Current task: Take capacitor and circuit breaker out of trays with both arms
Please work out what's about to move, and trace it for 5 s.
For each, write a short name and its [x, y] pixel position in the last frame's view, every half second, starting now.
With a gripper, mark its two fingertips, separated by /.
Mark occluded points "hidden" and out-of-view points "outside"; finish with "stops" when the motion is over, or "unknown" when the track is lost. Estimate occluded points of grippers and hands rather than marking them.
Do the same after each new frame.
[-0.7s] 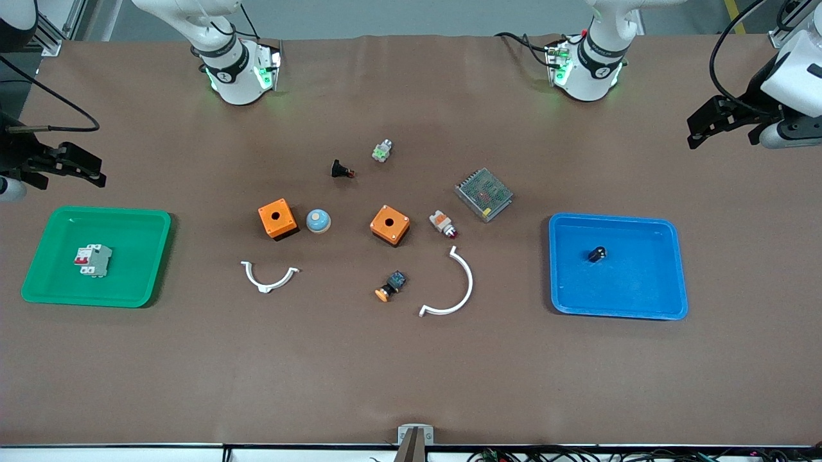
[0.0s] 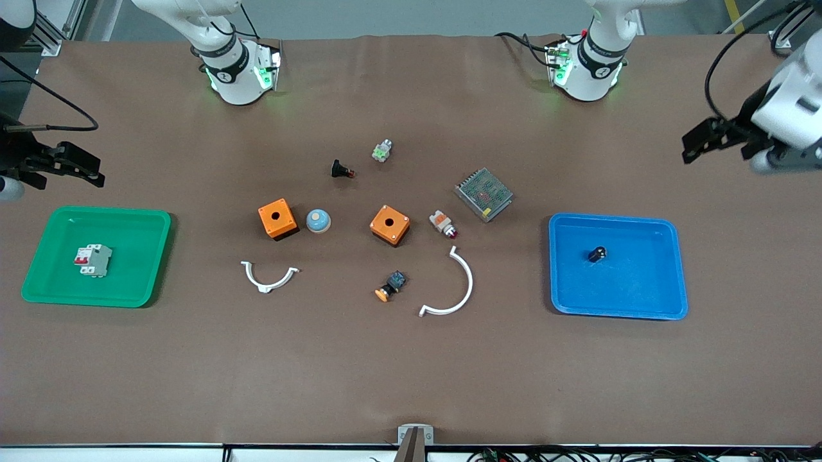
white circuit breaker: [92, 261] [92, 261] [92, 261] [92, 261] [92, 261] [92, 261] [92, 261] [95, 259] [88, 258] [104, 255] [188, 245]
small black capacitor: [597, 254] [597, 254] [597, 254] [597, 254] [597, 254] [597, 254] [596, 253] [542, 242] [473, 253] [440, 269] [425, 274]
robot's left gripper: [684, 163]/[738, 159] [639, 234]/[681, 231] [612, 253]/[643, 251] [598, 258]/[624, 256] [591, 258]/[613, 257] [592, 255]/[604, 254] [592, 259]/[605, 258] [542, 247]/[555, 245] [473, 259]/[486, 255] [446, 275]/[458, 271] [431, 282]/[442, 278]
robot's right gripper: [48, 185]/[102, 183] [47, 185]/[100, 183] [43, 229]/[89, 226] [48, 271]/[87, 266] [49, 269]/[85, 264] [62, 269]/[96, 267] [70, 266]/[100, 264] [83, 264]/[97, 263] [79, 262]/[93, 262] [86, 262]/[102, 260] [175, 253]/[193, 251]

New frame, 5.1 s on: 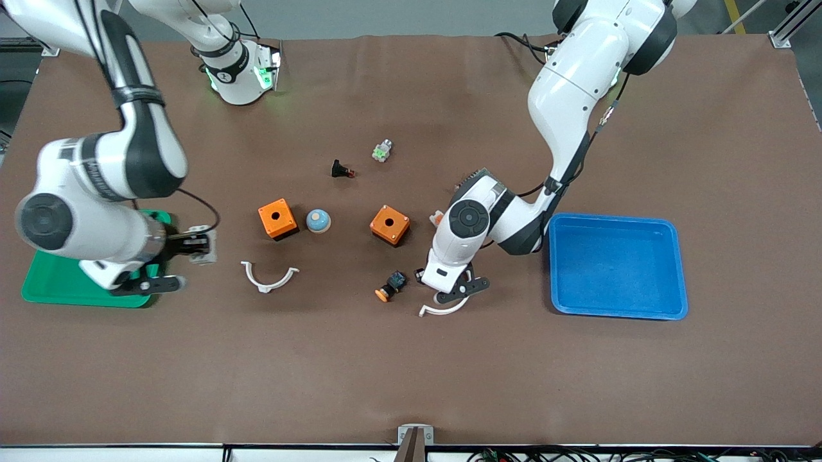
white circuit breaker: [200, 244] [278, 235] [328, 237] [332, 242] stops
robot's left gripper: [430, 283]/[442, 279] [427, 281]/[438, 278] [426, 282]/[439, 277] [422, 291]/[449, 281] [434, 299]/[466, 285] [476, 302]/[512, 286] [575, 290]/[617, 271] [682, 223]/[738, 208] [733, 171]/[794, 162] [756, 153]/[814, 143] [745, 153]/[802, 145]
robot's right gripper: [188, 250]/[205, 249] [267, 237]/[284, 238] [320, 236]/[334, 239] [325, 244]/[339, 246] [322, 244]/[341, 248] [300, 200]/[338, 207] [235, 136]/[279, 141] [141, 148]/[187, 146] [82, 150]/[132, 146] [57, 167]/[110, 164] [48, 171]/[101, 169]

